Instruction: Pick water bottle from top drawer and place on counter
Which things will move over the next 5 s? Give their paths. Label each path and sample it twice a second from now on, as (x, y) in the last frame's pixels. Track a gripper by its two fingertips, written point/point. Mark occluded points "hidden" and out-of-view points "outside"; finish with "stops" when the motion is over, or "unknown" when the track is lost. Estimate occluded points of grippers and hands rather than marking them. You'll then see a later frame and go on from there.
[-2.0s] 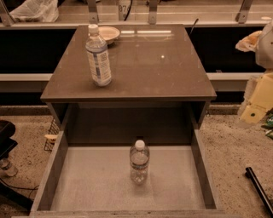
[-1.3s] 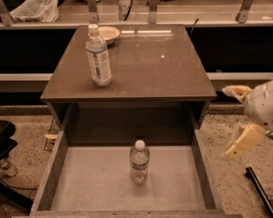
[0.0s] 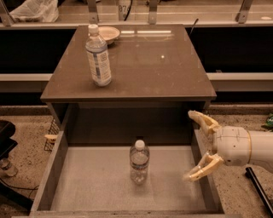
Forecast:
clear water bottle with narrow label: (139, 163) (139, 163) (139, 163) (139, 163) (139, 163) (139, 163) (141, 146) (146, 120) (150, 94) (156, 61) (157, 49)
robot gripper with yellow fingers: (189, 113)/(186, 178) (175, 119)/(172, 180) (162, 124)/(158, 182) (147, 131)/(143, 181) (140, 138)/(135, 173) (138, 144)/(132, 168) (140, 128)/(133, 149) (144, 102)/(135, 121) (147, 77)/(138, 93) (154, 45)/(144, 58) (155, 34)/(145, 46)

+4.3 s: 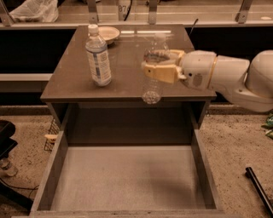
clear water bottle with narrow label: (155, 70) (157, 50) (157, 47) (161, 35) (165, 23) (168, 17) (171, 17) (168, 18) (158, 20) (157, 25) (157, 31)
robot gripper with yellow fingers: (153, 53)/(143, 67) (155, 36)/(144, 47) (156, 32)/(145, 44) (160, 20)/(149, 30) (163, 9)/(153, 16) (167, 5)/(157, 11) (170, 7)/(161, 12) (167, 8)/(158, 13) (158, 10)/(148, 16) (157, 16)/(147, 22) (156, 21)/(147, 28)

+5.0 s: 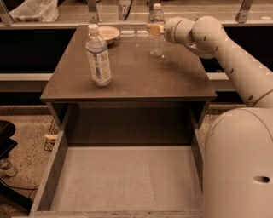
robot gripper with yellow fingers: (156, 21)/(147, 28) (157, 22)/(148, 29) (157, 22)/(148, 29) (157, 22)/(148, 29) (160, 22)/(142, 32) (162, 21)/(138, 34) (163, 17)/(138, 30) (182, 4)/(159, 8) outside outside outside

